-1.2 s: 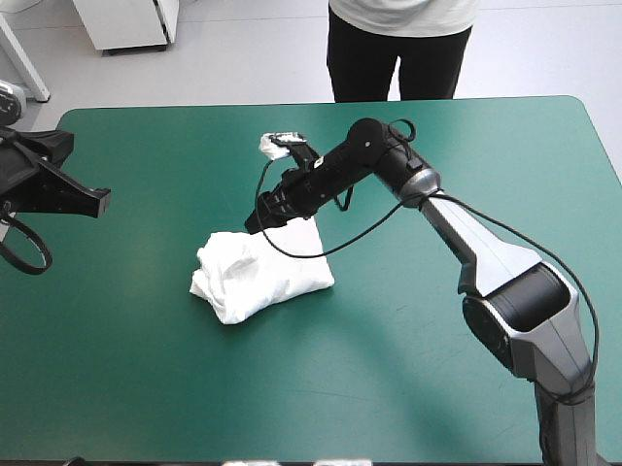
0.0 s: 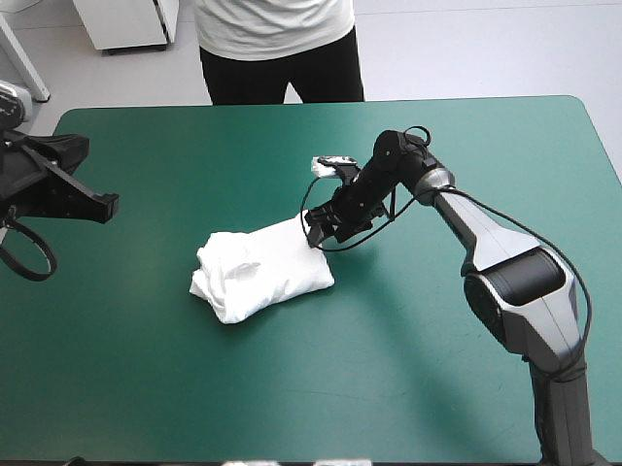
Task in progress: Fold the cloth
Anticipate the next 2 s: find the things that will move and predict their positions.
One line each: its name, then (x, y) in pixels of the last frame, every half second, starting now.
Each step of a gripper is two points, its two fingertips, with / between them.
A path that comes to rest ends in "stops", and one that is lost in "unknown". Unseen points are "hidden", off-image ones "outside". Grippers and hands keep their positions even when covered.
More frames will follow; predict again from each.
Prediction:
white cloth: (261, 268) (264, 266) (302, 250) (413, 245) (506, 267)
right gripper: (313, 246)/(311, 236) (307, 259)/(305, 254) (348, 246)/(345, 241) (463, 252)/(461, 246) (559, 283)/(560, 277)

